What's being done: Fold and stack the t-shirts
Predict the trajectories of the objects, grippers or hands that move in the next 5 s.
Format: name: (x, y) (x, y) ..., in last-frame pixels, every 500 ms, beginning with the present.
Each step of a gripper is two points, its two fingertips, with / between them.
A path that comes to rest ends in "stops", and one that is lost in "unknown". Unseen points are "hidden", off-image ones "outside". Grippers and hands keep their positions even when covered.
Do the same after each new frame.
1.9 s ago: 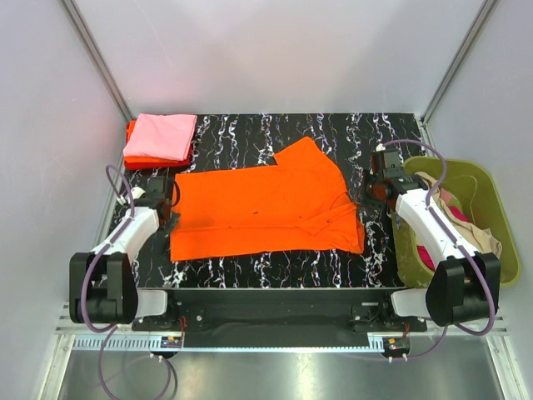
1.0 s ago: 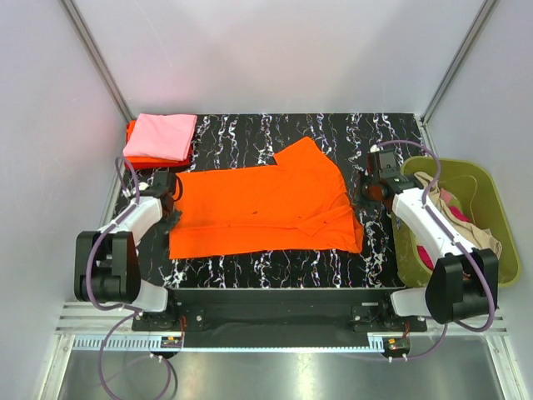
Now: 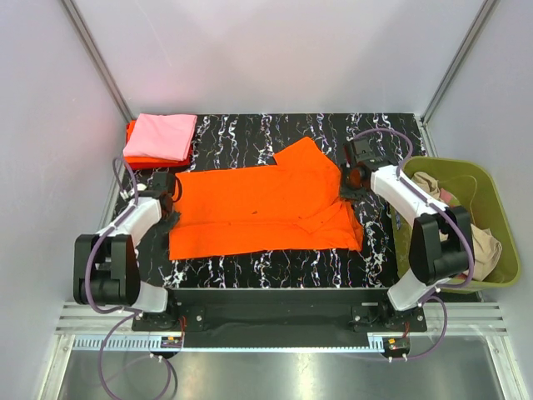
robot's left gripper: (167, 231)/(169, 228) (183, 215)/(188, 211) (197, 239)/(202, 234) (194, 239)/(200, 234) (192, 240)/(198, 235) (187, 246)/(193, 241) (161, 247)/(166, 242) (181, 252)/(185, 245) (151, 256)/(155, 251) (171, 226)/(173, 223) (186, 244)/(186, 244)
robot's right gripper: (341, 199)/(345, 199) (324, 201)/(333, 206) (308, 224)/(315, 232) (307, 226)/(312, 232) (306, 213)/(306, 213) (293, 205)/(303, 209) (319, 226)/(329, 229) (328, 231)/(335, 233) (335, 244)/(344, 247) (340, 239)/(346, 243) (336, 231)/(343, 234)

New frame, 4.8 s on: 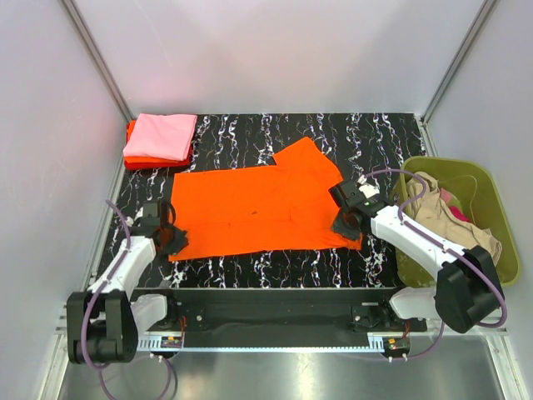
orange t-shirt: (266, 207) (257, 208) (250, 209) (250, 209) (250, 209) (250, 209) (250, 209) (250, 209) (249, 207) (247, 206) (242, 208)
robot's left gripper: (186, 243)/(186, 243) (178, 238)/(178, 238) (165, 243)/(165, 243) (165, 243)/(165, 243) (165, 243)/(165, 243) (165, 243)/(165, 243) (165, 243)/(165, 243) (165, 243)/(165, 243) (165, 243)/(165, 243) (162, 244)/(162, 244) (155, 240)/(155, 240)
robot's right gripper: (336, 231)/(343, 234) (338, 235)/(345, 239) (328, 216)/(337, 218) (314, 210)/(322, 210) (314, 209)/(320, 209) (315, 206)/(323, 205) (319, 205)/(319, 205) (318, 201)/(318, 201) (316, 195)/(316, 195) (315, 198)/(324, 198) (325, 246)/(332, 247)

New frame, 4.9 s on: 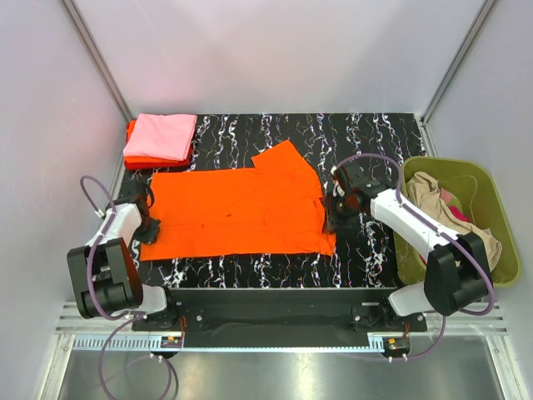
orange t-shirt: (242, 208) (242, 208) (242, 208) (242, 209) (242, 211) (242, 212) (242, 212) (245, 212) (255, 214) (261, 214) (261, 214)
robot's left gripper: (153, 241)/(153, 241) (158, 245)/(158, 245) (157, 246)/(157, 246) (157, 246)/(157, 246) (153, 247)/(153, 247) (147, 235)/(149, 232) (178, 206)/(184, 201) (178, 192)/(185, 186) (166, 178)/(174, 171) (173, 178)/(179, 172) (172, 168)/(177, 164)
robot's right gripper: (323, 232)/(329, 232) (323, 247)/(330, 249) (325, 248)/(330, 249) (332, 248)/(332, 248) (336, 249)/(336, 249) (324, 226)/(333, 227) (293, 198)/(295, 198) (302, 205)/(304, 205) (321, 210)/(324, 209) (318, 158)/(324, 159) (313, 154)/(320, 156)

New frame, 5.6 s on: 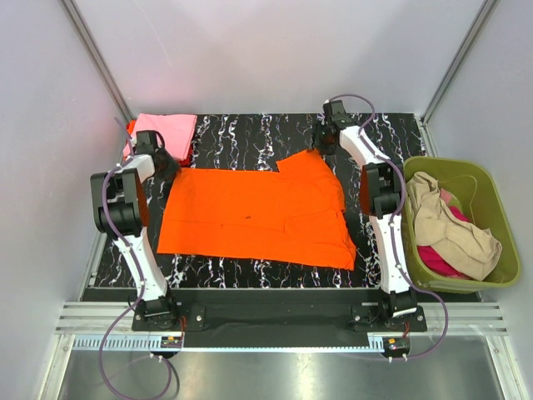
orange t-shirt: (261, 214) (261, 214) (261, 214) (261, 214) (261, 214) (261, 213) (260, 215) (257, 217) (257, 223) (257, 227) (257, 229)
robot's left gripper: (176, 174)/(179, 171) (179, 170)/(179, 170) (174, 172)/(179, 169) (175, 174)/(178, 171) (178, 174)/(178, 174) (180, 169)/(180, 169) (180, 175)/(180, 175) (171, 169)/(171, 169) (164, 177)/(164, 177) (166, 186)/(166, 186) (166, 194)/(167, 194)
robot's right gripper: (309, 152)/(320, 154) (311, 149)/(319, 150) (312, 152)/(312, 152) (311, 152)/(311, 152) (312, 152)/(312, 152) (317, 147)/(317, 147) (331, 160)/(331, 160) (342, 179)/(342, 179) (344, 196)/(344, 196) (342, 212)/(342, 212) (341, 219)/(341, 219)

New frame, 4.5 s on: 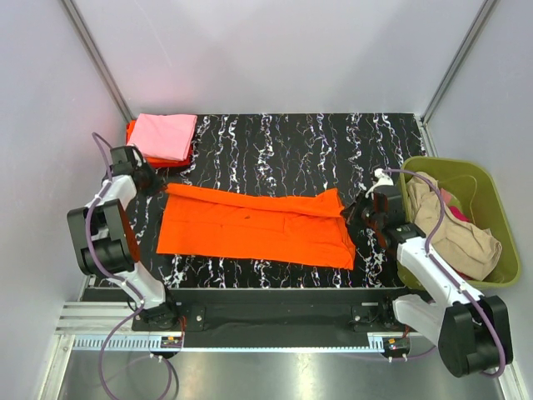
robot's left gripper: (166, 186)/(166, 186) (166, 194)/(167, 194) (161, 194)/(166, 191) (195, 194)/(198, 192) (199, 200)/(202, 199) (189, 207)/(193, 206) (194, 199)/(198, 197) (195, 207)/(198, 205) (183, 210)/(187, 209) (212, 190)/(216, 188) (236, 204)/(239, 202)
robot's right gripper: (342, 212)/(342, 212) (341, 219)/(341, 219) (339, 221)/(343, 223) (294, 197)/(294, 197) (270, 206)/(270, 206) (270, 217)/(270, 217) (267, 222)/(267, 222) (268, 222)/(268, 222) (268, 221)/(269, 221) (314, 197)/(321, 199) (330, 219)/(339, 220)

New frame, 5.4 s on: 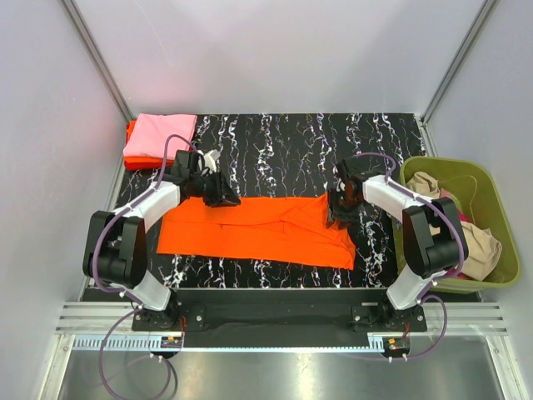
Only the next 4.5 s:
robot's left gripper: (237, 203)/(240, 202) (237, 203)/(241, 201) (238, 206)/(241, 204) (236, 215)/(239, 213) (233, 217)/(237, 216) stops
robot's right gripper: (328, 226)/(338, 228) (328, 233)/(339, 234) (333, 229)/(334, 229) (332, 230)/(336, 231) (332, 231)/(338, 232) (332, 229)/(339, 231) (332, 229)/(340, 232) (336, 229)/(336, 229) (330, 231)/(330, 231) (320, 235)/(320, 235)

